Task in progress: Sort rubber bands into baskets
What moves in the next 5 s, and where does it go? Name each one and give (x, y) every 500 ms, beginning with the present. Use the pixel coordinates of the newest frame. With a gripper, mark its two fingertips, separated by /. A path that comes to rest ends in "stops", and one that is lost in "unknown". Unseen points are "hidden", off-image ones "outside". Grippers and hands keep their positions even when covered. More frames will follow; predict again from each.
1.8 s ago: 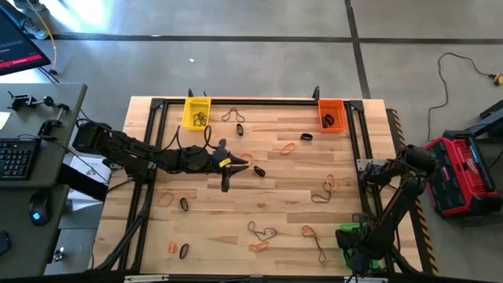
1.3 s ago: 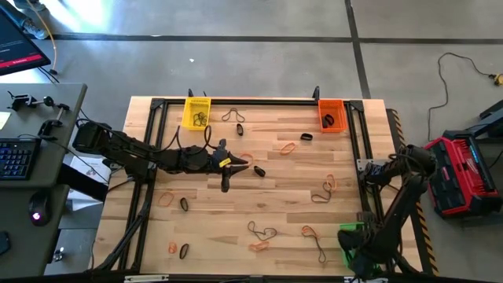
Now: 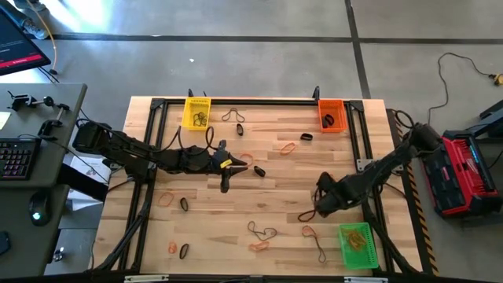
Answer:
thin black rubber band: (322, 193) (322, 193) hidden (291, 192) (286, 192) (281, 191) (277, 191) (273, 191) (270, 189) hidden (227, 133)
robot's left gripper: (248, 164)/(248, 168) (247, 164)/(248, 168) (247, 165)/(248, 168) (248, 174)/(248, 179) (253, 174)/(253, 184) (267, 179)/(266, 188) (273, 178)/(273, 187) (273, 182)/(273, 184) (268, 180)/(268, 180) (250, 151)/(250, 151) (228, 125)/(228, 125)
robot's right gripper: (328, 200)/(333, 195) (324, 197)/(329, 193) (314, 192)/(315, 192) (297, 184)/(297, 184) (283, 182)/(283, 182) (281, 183)/(281, 183) (279, 184)/(279, 184) (278, 186)/(278, 186) (279, 188)/(281, 182) (280, 186)/(283, 178) (280, 183)/(283, 176)

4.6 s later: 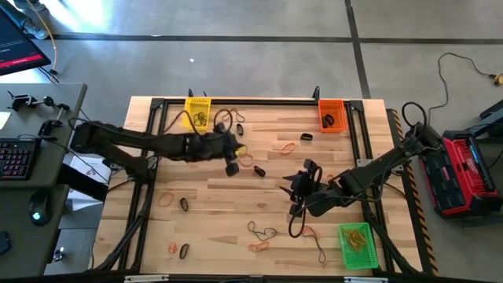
thin black rubber band: hidden (227, 133) (211, 120) (205, 116) (203, 116) (201, 115) (199, 116) hidden hidden hidden hidden
robot's left gripper: (245, 145)/(245, 145) (225, 122)/(225, 122) (207, 107)/(207, 107) (192, 98)/(192, 98) (189, 99)/(189, 99) (186, 96)/(186, 96) (188, 96)/(188, 96) (193, 103)/(193, 103) (195, 106)/(195, 106) (194, 112)/(194, 113) (195, 111)/(196, 112)
robot's right gripper: (280, 186)/(283, 178) (279, 182)/(282, 175) (274, 175)/(275, 175) stops

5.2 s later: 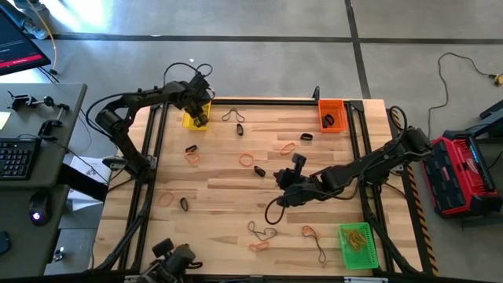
thick black rubber band: (191, 149) (191, 149) (191, 149) (191, 149) hidden hidden (191, 149) (191, 149) (190, 149) (197, 150) (215, 151)
robot's left gripper: (196, 111)/(197, 113) (194, 109)/(196, 112) (205, 111)/(205, 111) (217, 131)/(217, 131) (199, 147)/(199, 147) (195, 145)/(197, 147) (192, 142)/(195, 147) (195, 143)/(197, 148) (196, 146)/(198, 148) (196, 145)/(196, 145) (199, 144)/(199, 144)

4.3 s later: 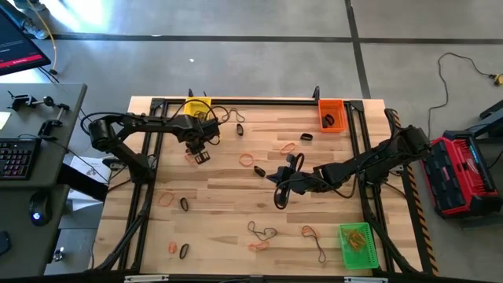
thick black rubber band: (190, 149) (208, 151) (226, 152) (244, 153) (249, 157) (254, 160) (255, 162) (256, 161) (256, 161) (257, 162) (275, 148)
robot's left gripper: (196, 146)/(197, 148) (197, 144)/(197, 144) (214, 143)/(214, 143) (243, 151)/(243, 151) (254, 156)/(254, 156) (256, 158)/(256, 158) (257, 159)/(257, 159) (256, 156)/(256, 158) (251, 159)/(251, 165) (244, 159)/(244, 164) (238, 155)/(239, 160)
robot's right gripper: (267, 177)/(267, 177) (267, 177)/(267, 177) (266, 180)/(266, 180) (262, 177)/(262, 177) (258, 172)/(260, 167) (251, 169)/(254, 159) (253, 162)/(253, 160) (254, 162)/(254, 162) (255, 162)/(255, 162) (256, 163)/(256, 163) (272, 149)/(272, 149)

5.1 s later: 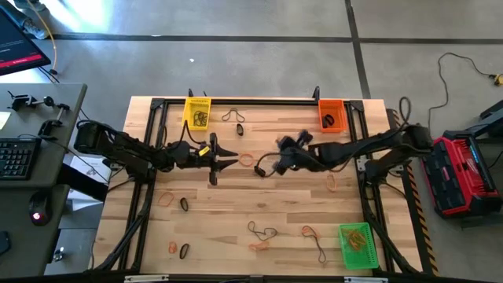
thick black rubber band: (279, 144) hidden hidden hidden hidden hidden hidden hidden (329, 123) (329, 123) hidden
robot's right gripper: (279, 145)/(279, 145) (316, 129)/(316, 129) (323, 124)/(323, 124) (327, 121)/(327, 121) (331, 119)/(331, 119) (333, 116)/(333, 116) (333, 121)/(333, 121) (331, 123)/(333, 122) (329, 121)/(334, 118) (313, 105)/(313, 105) (305, 121)/(305, 121)

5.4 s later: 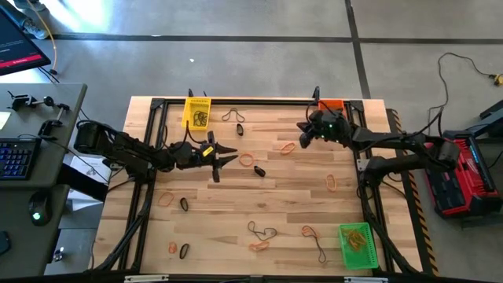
orange rubber band: (173, 248) (173, 248) (173, 248) (173, 248) (173, 248) (173, 248) (173, 248) (173, 248) hidden hidden (230, 182)
robot's left gripper: (238, 151)/(239, 156) (232, 171)/(232, 171) (219, 190)/(219, 190) (198, 213)/(198, 213) (178, 231)/(178, 231) (173, 242)/(173, 244) (173, 241)/(171, 249) (171, 245)/(171, 246) (176, 234)/(176, 234) (207, 202)/(207, 202) (232, 177)/(232, 177)
robot's right gripper: (297, 124)/(297, 124) (289, 132)/(289, 132) (287, 139)/(287, 139) (286, 142)/(286, 142) (286, 142)/(286, 142) (286, 142)/(286, 142) (286, 142)/(286, 142) (287, 142)/(287, 142) (287, 142)/(287, 142) (285, 144)/(285, 144) (280, 157)/(280, 157)

